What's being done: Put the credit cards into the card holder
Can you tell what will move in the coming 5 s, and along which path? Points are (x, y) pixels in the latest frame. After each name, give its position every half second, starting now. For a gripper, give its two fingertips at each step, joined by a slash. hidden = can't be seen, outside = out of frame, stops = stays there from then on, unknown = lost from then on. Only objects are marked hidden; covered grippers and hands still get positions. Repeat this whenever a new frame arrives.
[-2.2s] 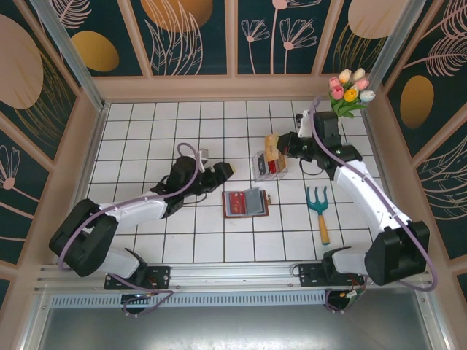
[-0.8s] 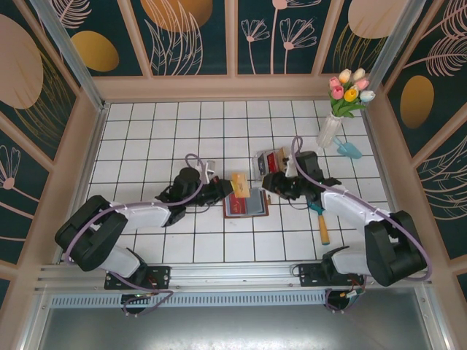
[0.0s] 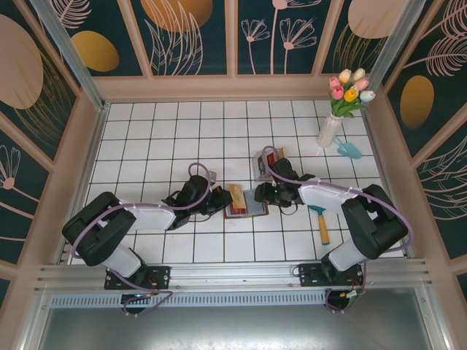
gold credit card: (237, 196) (236, 200) (240, 201) (244, 203) (248, 203) (252, 203) stops
robot's left gripper: (233, 198)/(233, 198) (232, 201)/(233, 201) (236, 202)/(237, 202) (239, 204)/(240, 204) (247, 203)/(247, 202) (249, 205)/(252, 203) (247, 205)/(248, 205) (249, 205)/(250, 204) (245, 205)/(247, 204) (242, 205)/(245, 204) (243, 204)/(249, 201)
robot's right gripper: (259, 197)/(273, 200) (261, 197)/(274, 199) (262, 198)/(275, 199) (263, 198)/(275, 199) (263, 198)/(275, 200) (264, 198)/(274, 199) (264, 198)/(274, 200) (265, 198)/(274, 200) (265, 197)/(275, 199) (265, 197)/(275, 199) (269, 186)/(279, 188)

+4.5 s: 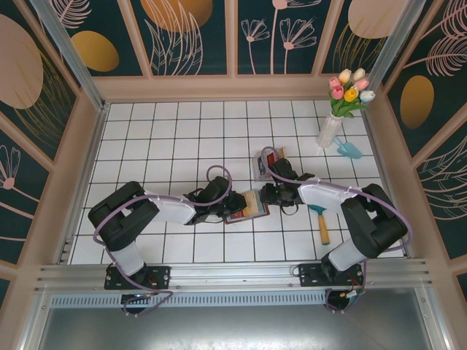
robot's left gripper: (242, 205)/(245, 204) (243, 204)/(249, 201) (237, 203)/(239, 202) (239, 204)/(240, 204) (240, 204)/(240, 203) (239, 203)/(241, 203) (238, 203)/(240, 202) (229, 186)/(238, 182) (226, 180)/(238, 173) stops
robot's right gripper: (265, 197)/(275, 199) (269, 186)/(279, 188) (254, 198)/(254, 198) (247, 203)/(248, 203) (254, 201)/(255, 201) (251, 200)/(251, 200) (254, 197)/(255, 197) (275, 157)/(286, 158) (266, 158)/(276, 158) stops

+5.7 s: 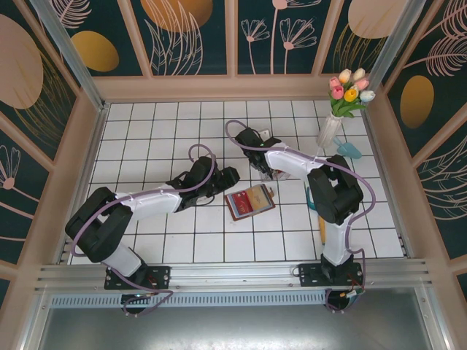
plain black credit card: (264, 166) (265, 166) (263, 161) (257, 153) (252, 150) (247, 150) (247, 152) (247, 153) (246, 154) (243, 156) (239, 160)
black patterned credit card: (263, 166) (264, 166) (262, 161) (257, 153) (252, 149) (246, 149) (247, 150) (248, 151) (254, 150) (271, 151) (270, 163)
robot's left gripper: (223, 183)/(236, 176) (223, 183)/(236, 175) (223, 183)/(236, 176) (229, 169)/(239, 160) (245, 154)/(248, 148) (246, 151)/(246, 150) (247, 154)/(247, 153) (246, 155)/(246, 154) (246, 156)/(246, 155) (243, 158)/(243, 157) (238, 162)/(238, 162)
robot's right gripper: (270, 158)/(275, 156) (271, 158)/(272, 158) (272, 154)/(273, 154) (272, 143)/(272, 143) (255, 144)/(255, 145) (252, 147)/(256, 149) (251, 150)/(252, 151) (253, 150)/(254, 151) (257, 148)/(257, 148) (278, 147)/(278, 147) (272, 158)/(272, 158)

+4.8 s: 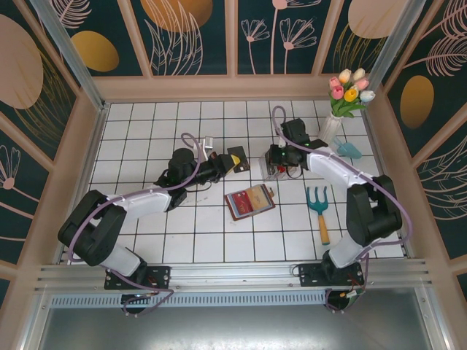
plain black credit card: (239, 159) (239, 161) (240, 163) (242, 163) (243, 162) (249, 169) (259, 180) (260, 187) (252, 188) (242, 187) (242, 184)
robot's left gripper: (238, 161)/(238, 160) (238, 163)/(238, 163) (239, 165)/(239, 165) (241, 164)/(241, 164) (242, 164)/(243, 163) (239, 171)/(241, 165) (220, 199)/(229, 192) (228, 204)/(233, 201) (234, 199)/(234, 199) stops
robot's right gripper: (272, 158)/(272, 158) (274, 155)/(275, 155) (272, 159)/(278, 159) (257, 145)/(266, 147) (247, 156)/(250, 158) (254, 158)/(254, 158) (266, 177)/(266, 177) (265, 181)/(265, 181) (253, 186)/(254, 186) (244, 182)/(245, 182) (244, 180)/(244, 180)

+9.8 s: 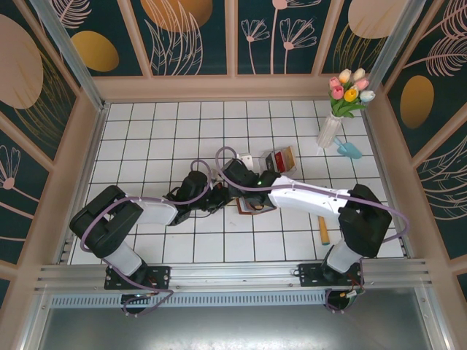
plain black credit card: hidden hidden hidden (258, 192) (257, 193) (255, 196) (253, 198) (247, 200) (241, 200) stops
robot's left gripper: (236, 196)/(236, 196) (235, 197)/(235, 197) (231, 200)/(231, 200) (229, 199)/(230, 199) (229, 200)/(229, 200) (228, 201)/(228, 201) (229, 200)/(229, 200) (229, 200)/(229, 200) (228, 200)/(228, 200) (224, 200)/(228, 199) (220, 191)/(228, 188)
robot's right gripper: (240, 182)/(240, 182) (250, 179)/(251, 179) (267, 173)/(267, 173) (266, 183)/(266, 183) (249, 184)/(249, 184) (257, 187)/(257, 187) (256, 194)/(256, 194) (250, 196)/(250, 196) (244, 196)/(248, 197) (264, 163)/(273, 163) (271, 159)/(280, 158)

